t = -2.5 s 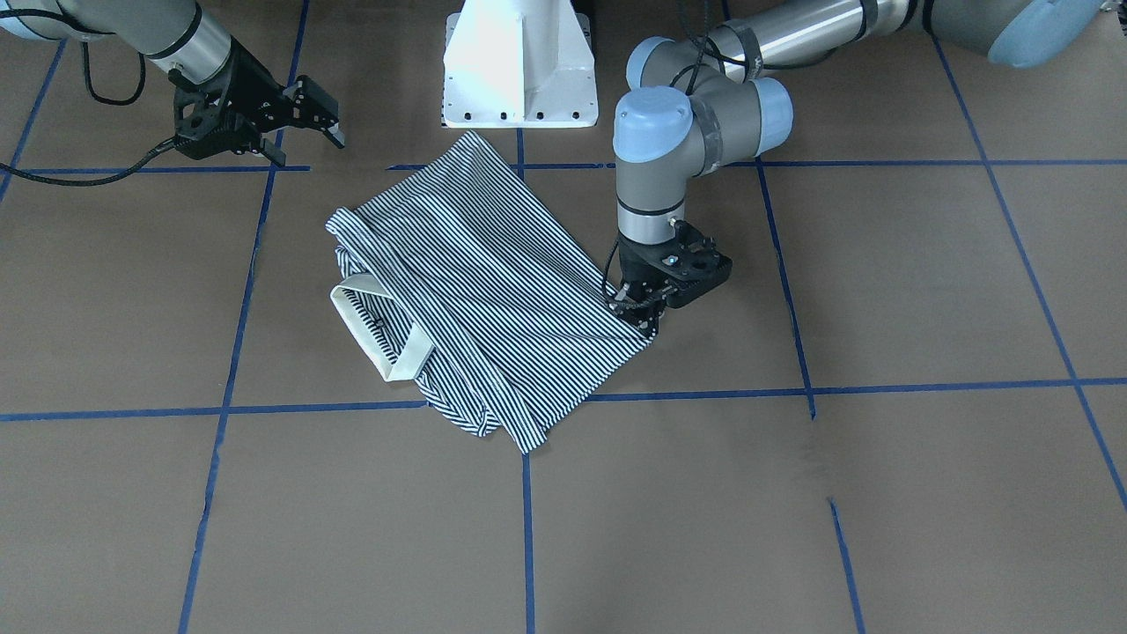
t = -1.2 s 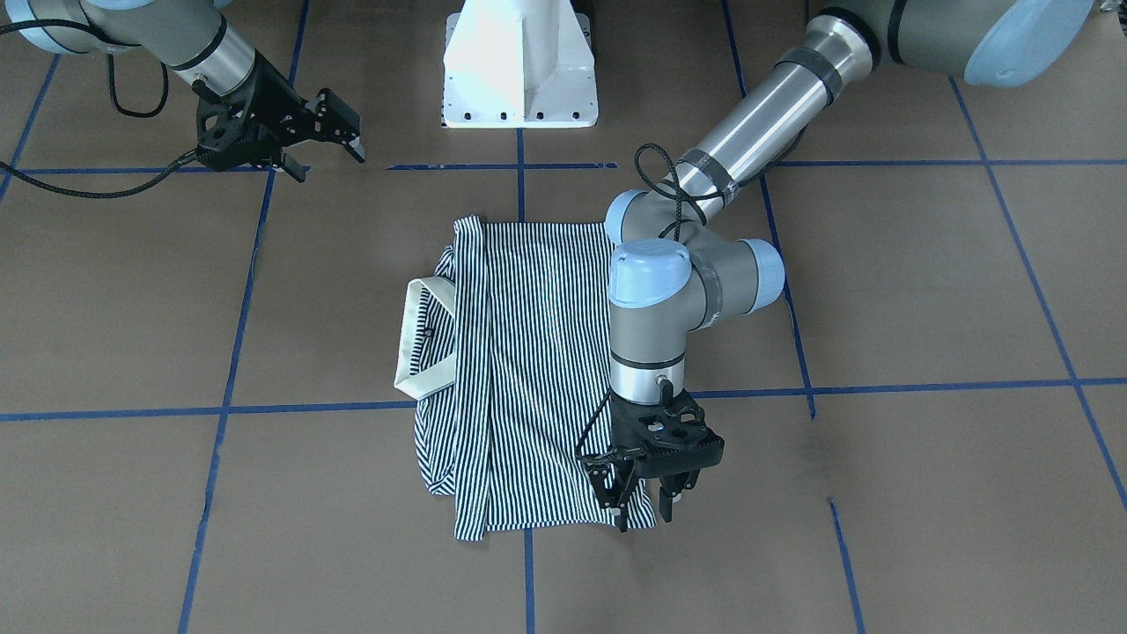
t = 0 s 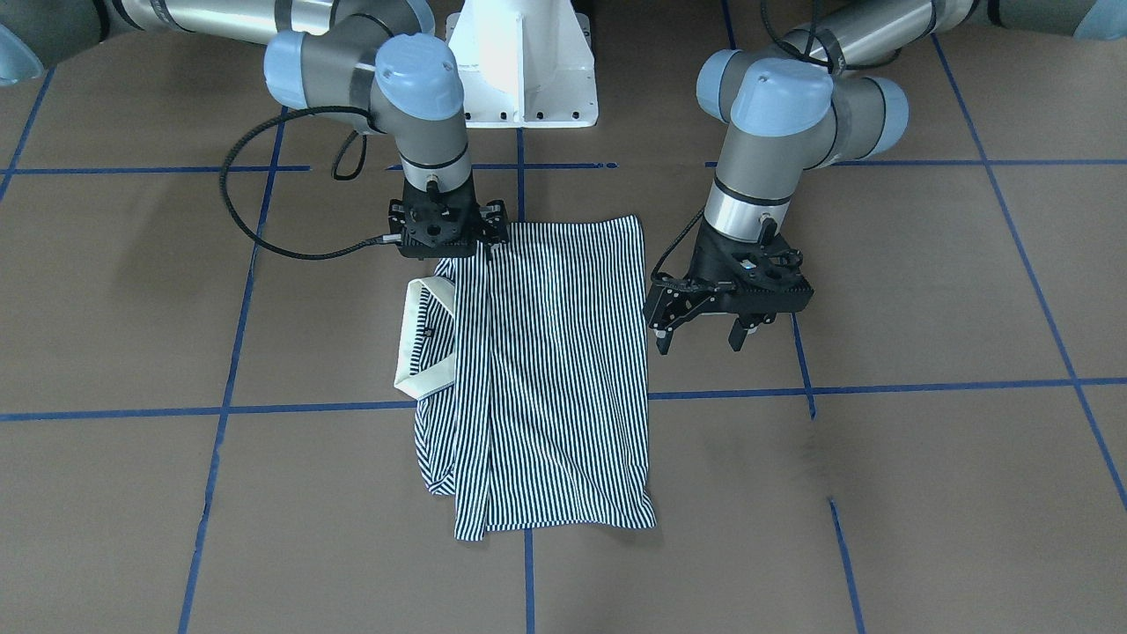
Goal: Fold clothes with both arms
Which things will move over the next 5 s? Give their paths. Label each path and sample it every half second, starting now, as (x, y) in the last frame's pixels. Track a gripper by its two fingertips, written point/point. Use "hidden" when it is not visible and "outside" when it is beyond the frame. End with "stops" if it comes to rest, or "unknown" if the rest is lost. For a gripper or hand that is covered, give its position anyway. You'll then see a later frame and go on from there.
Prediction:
robot's left gripper: (730, 353)/(662, 355) (735, 336)/(668, 339) (734, 336)/(667, 338) (733, 335)/(666, 337) (725, 333)/(659, 334) stops
robot's right gripper: (486, 255)/(425, 256) (496, 253)/(437, 250) (487, 248)/(429, 243) (467, 252)/(409, 245) (410, 255)/(350, 247) (383, 256)/(318, 252) (466, 310)/(401, 313) (491, 349)/(428, 355) (480, 356)/(417, 361) (467, 360)/(404, 365) (396, 362)/(330, 368)

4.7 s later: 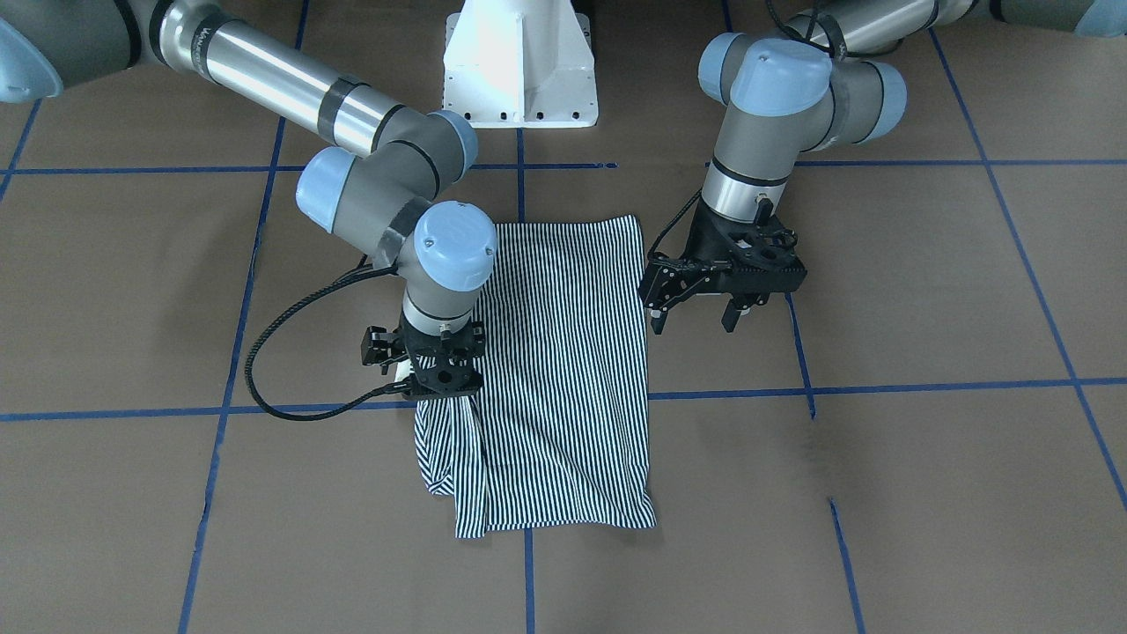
robot's left gripper: (723, 331)/(657, 332) (719, 331)/(653, 332) (718, 329)/(653, 330) (692, 293)/(636, 303) (679, 274)/(623, 283) (675, 254)/(617, 261) (676, 253)/(618, 260) (673, 242)/(620, 254) (661, 222)/(614, 243) (657, 238)/(613, 262) (652, 239)/(611, 261)
robot's right gripper: (449, 364)/(386, 369) (356, 362)/(288, 370) (372, 366)/(300, 378) (428, 343)/(356, 355) (465, 421)/(397, 438) (438, 459)/(370, 477) (409, 483)/(337, 502) (436, 433)/(364, 451) (450, 335)/(382, 345) (451, 311)/(383, 319) (449, 303)/(380, 311)

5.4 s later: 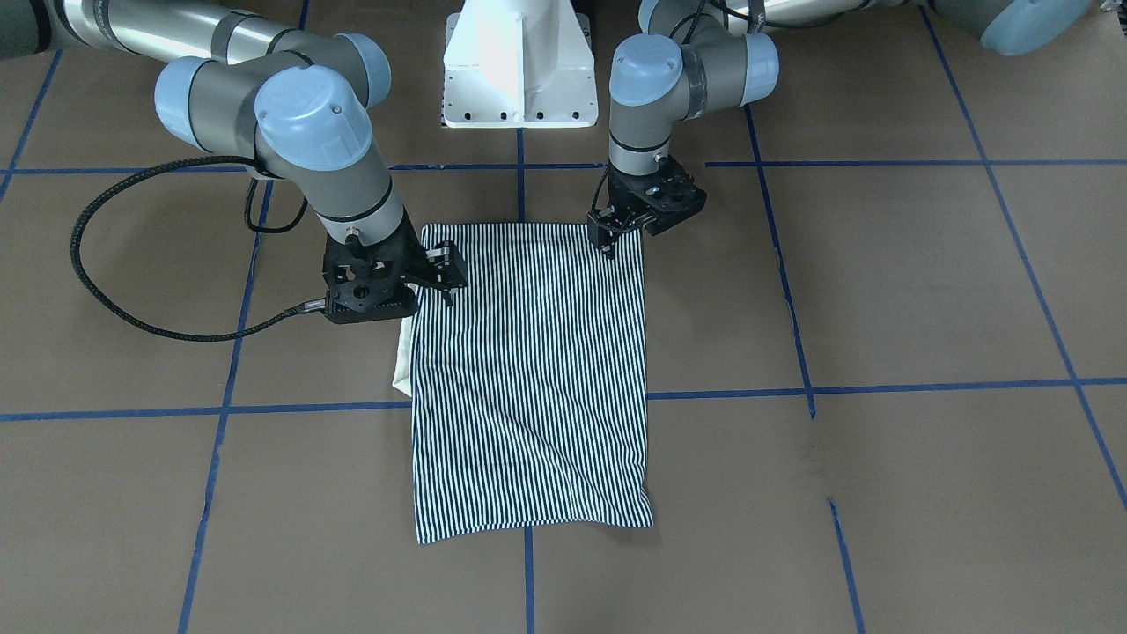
striped shirt with white collar: (528, 375) (528, 375) (528, 375) (530, 373) (532, 370) (532, 370) (532, 370) (532, 370) (532, 369) (532, 367) (532, 353)
robot's left gripper: (649, 236)/(609, 257) (640, 240)/(614, 254) (623, 236)/(617, 239) (617, 226)/(617, 226) (621, 214)/(620, 215) stops
robot's right gripper: (448, 301)/(379, 308) (445, 301)/(376, 309) (443, 302)/(374, 309) (446, 293)/(378, 299) (492, 244)/(431, 235) (501, 251)/(454, 224) (500, 259)/(457, 227) (497, 257)/(455, 225) (494, 258)/(456, 228) (488, 257)/(461, 236) (481, 250)/(473, 244)

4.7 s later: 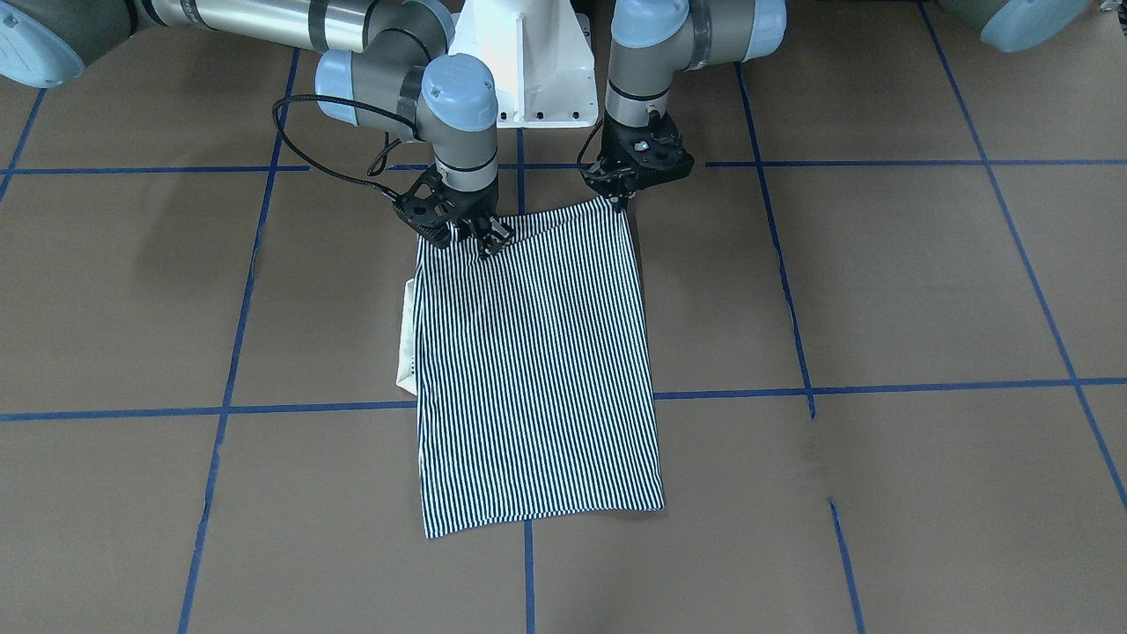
striped shirt with white collar: (532, 366) (532, 344) (532, 321) (532, 300) (534, 302) (538, 318) (544, 343) (548, 363) stops
robot's left gripper: (618, 212)/(617, 212) (619, 212)/(618, 212) (615, 206)/(614, 207) (595, 140)/(595, 140) (598, 136)/(598, 136) (618, 171)/(617, 172) (625, 220)/(625, 220) (690, 354)/(666, 365) (741, 375)/(683, 397) (773, 354)/(712, 373) (816, 346)/(750, 364)
robot's right gripper: (487, 256)/(463, 238) (480, 247)/(478, 245) (479, 237)/(477, 235) (467, 194)/(465, 193) (472, 199)/(470, 197) (482, 234)/(479, 233) (491, 272)/(488, 271) (509, 405)/(495, 401) (503, 445)/(446, 434) (537, 388)/(468, 384) (537, 352)/(474, 359)

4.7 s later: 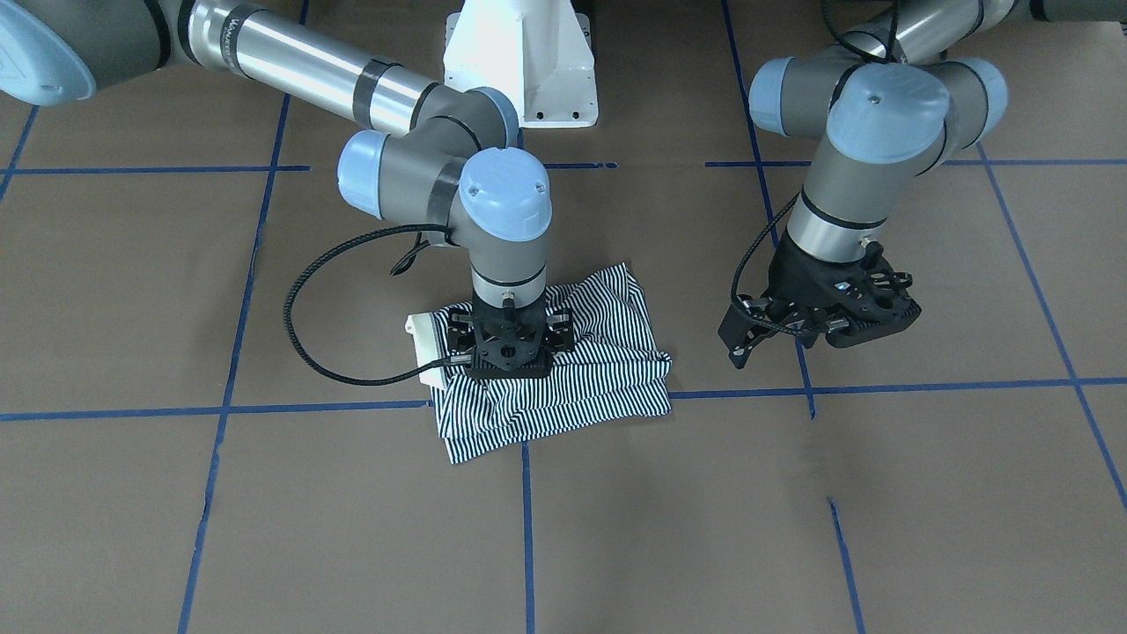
striped shirt with white collar: (548, 363) (548, 363) (547, 365) (543, 373) (540, 382) (539, 387) (539, 387) (540, 388) (543, 390) stops
robot's left gripper: (798, 348)/(734, 365) (819, 347)/(754, 364) (829, 349)/(763, 368) (834, 347)/(769, 367) (813, 345)/(749, 366) (740, 350)/(682, 372) (691, 374)/(643, 396) (666, 371)/(638, 383) (661, 383)/(660, 383) (692, 408)/(691, 408) (714, 414)/(693, 422)
robot's right gripper: (545, 364)/(478, 365) (526, 359)/(464, 370) (514, 421)/(452, 436) (485, 502)/(417, 517) (479, 525)/(405, 542) (464, 511)/(385, 535) (406, 486)/(323, 510) (390, 478)/(306, 501) (389, 475)/(305, 498) (387, 466)/(303, 490) (368, 456)/(285, 478)

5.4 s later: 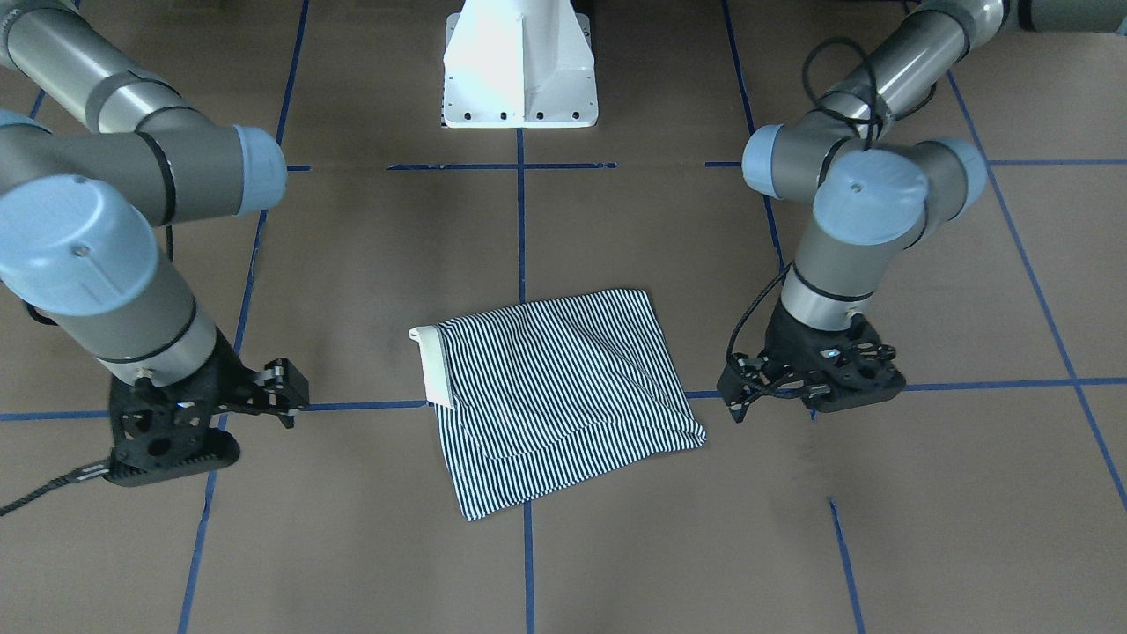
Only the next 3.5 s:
robot's left gripper: (801, 408)/(741, 419) (1005, 364)/(921, 362) outside outside outside outside outside outside
robot's right gripper: (283, 421)/(193, 440) (46, 364)/outside outside outside outside outside outside outside

